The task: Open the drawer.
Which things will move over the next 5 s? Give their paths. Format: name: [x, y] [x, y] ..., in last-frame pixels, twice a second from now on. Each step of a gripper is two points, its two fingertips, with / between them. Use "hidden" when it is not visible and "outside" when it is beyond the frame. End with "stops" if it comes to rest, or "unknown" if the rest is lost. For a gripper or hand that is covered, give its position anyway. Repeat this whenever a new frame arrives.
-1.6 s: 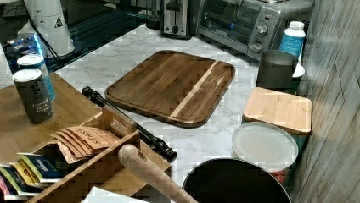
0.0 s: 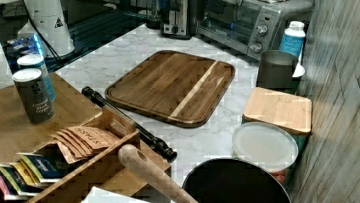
black robot gripper: outside [111, 61]/[158, 57] [108, 64]/[154, 61] [107, 70]/[151, 69] [110, 89]/[151, 86] [114, 107]/[151, 104] [123, 115]/[158, 110] [125, 118]/[161, 113] [122, 120]/[158, 117] [119, 122]/[155, 121] [114, 125]/[147, 127]

